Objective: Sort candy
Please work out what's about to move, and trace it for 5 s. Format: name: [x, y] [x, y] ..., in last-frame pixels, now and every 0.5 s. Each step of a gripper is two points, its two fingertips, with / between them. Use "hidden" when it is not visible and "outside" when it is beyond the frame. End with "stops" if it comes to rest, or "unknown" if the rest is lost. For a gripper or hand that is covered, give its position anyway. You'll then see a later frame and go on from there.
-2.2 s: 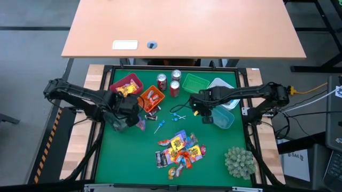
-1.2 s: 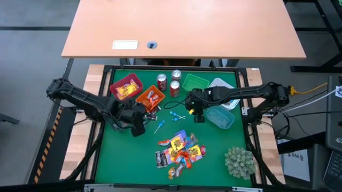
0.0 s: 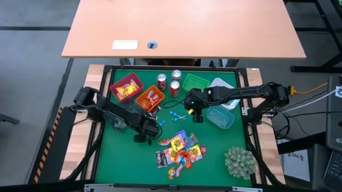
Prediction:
purple candy pouch: hidden hidden hidden hidden [175, 115] [175, 115] [176, 114] [185, 105] [207, 89] [216, 94] [216, 94]
robot's left gripper: [144, 124]/[143, 127] [146, 126]/[146, 126] [156, 133]/[156, 133] [174, 123]/[174, 123] [178, 116]/[178, 116] [179, 115]/[179, 115] [179, 116]/[179, 116] [176, 113]/[177, 117] [155, 104]/[157, 107] [151, 110]/[152, 114] [152, 112]/[153, 116]
robot's right gripper: [189, 111]/[189, 106] [189, 111]/[189, 106] [188, 118]/[187, 112] [184, 119]/[184, 115] [180, 119]/[180, 115] [178, 117]/[179, 114] [179, 116]/[179, 116] [188, 107]/[188, 107] [212, 90]/[212, 90] [223, 94]/[223, 94] [222, 95]/[224, 93]

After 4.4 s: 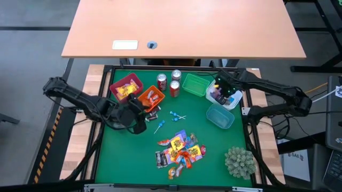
robot's right gripper: [222, 94]/[222, 93] [222, 95]/[223, 93] [221, 92]/[224, 88] [199, 97]/[200, 93] [186, 114]/[186, 110] [178, 121]/[177, 117] [176, 122]/[175, 117] [176, 121]/[175, 116] [176, 121]/[175, 117] [176, 120]/[176, 118] [180, 118]/[180, 115]

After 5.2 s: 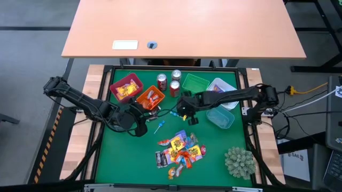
blue lollipop: [160, 126] [160, 126] [160, 126] [160, 126] [160, 126] [160, 126] [160, 126] [161, 127] [162, 127] [167, 126] [184, 113]
robot's left gripper: [152, 112]/[153, 115] [153, 112]/[154, 115] [153, 112]/[154, 115] [154, 114]/[155, 118] [158, 119]/[160, 122] [161, 122]/[163, 125] [161, 124]/[162, 126] [160, 126]/[162, 129] [160, 127]/[161, 128] [166, 128]/[167, 130] [184, 114]/[185, 115]
robot's right gripper: [183, 110]/[183, 108] [192, 86]/[192, 83] [196, 80]/[197, 76] [196, 81]/[197, 75] [196, 81]/[197, 75] [195, 83]/[196, 77] [195, 84]/[195, 77] [194, 84]/[195, 78] [198, 86]/[199, 80] [212, 91]/[213, 84] [208, 102]/[209, 98]

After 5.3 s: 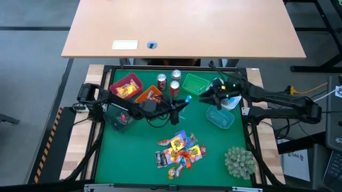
blue lollipop: [186, 101] [186, 98] [186, 97] [186, 96] [188, 90] [193, 82] [198, 78] [197, 80] [196, 83] [194, 86] [194, 86]
robot's left gripper: [187, 101]/[188, 102] [187, 96]/[188, 98] [187, 96]/[188, 98] [187, 96]/[188, 98] [187, 95]/[189, 100] [186, 92]/[188, 97] [184, 95]/[187, 100] [182, 101]/[184, 107] [171, 101]/[173, 107] [159, 104]/[160, 110] [160, 113]/[160, 119]
robot's right gripper: [200, 101]/[199, 97] [187, 105]/[187, 100] [183, 108]/[183, 104] [183, 105]/[183, 105] [183, 100]/[183, 100] [190, 89]/[190, 89] [199, 82]/[199, 82] [198, 84]/[200, 81] [189, 87]/[191, 84] [183, 103]/[184, 98] [179, 114]/[180, 110]

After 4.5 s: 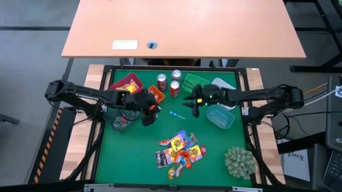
blue lollipop: [177, 115] [177, 115] [177, 115] [176, 114] [176, 116] [186, 97] [194, 84] [191, 86] stops
robot's left gripper: [159, 105]/[160, 111] [160, 113]/[160, 119] [160, 113]/[161, 119] [160, 113]/[161, 119] [160, 113]/[161, 119] [160, 113]/[161, 119] [164, 113]/[165, 119] [170, 125]/[170, 132] [177, 143]/[176, 150] [175, 143]/[175, 149] [175, 143]/[175, 147]
robot's right gripper: [182, 104]/[183, 99] [179, 114]/[180, 110] [177, 117]/[178, 112] [177, 116]/[177, 114] [177, 116]/[177, 116] [186, 100]/[186, 100] [196, 84]/[197, 83] [196, 85]/[198, 82] [191, 95]/[192, 91] [187, 112]/[187, 109] [188, 127]/[187, 124]

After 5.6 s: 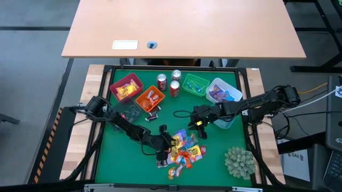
yellow candy packet: [177, 141] [176, 137] [176, 135] [177, 135] [166, 118] [134, 85] hidden hidden hidden hidden hidden
robot's left gripper: [175, 141]/[175, 145] [173, 136]/[174, 141] [173, 137]/[173, 138] [176, 138]/[176, 138] [165, 122]/[165, 122] [137, 91]/[137, 91] [127, 81]/[128, 82] [127, 80]/[129, 82] [127, 80]/[130, 82] stops

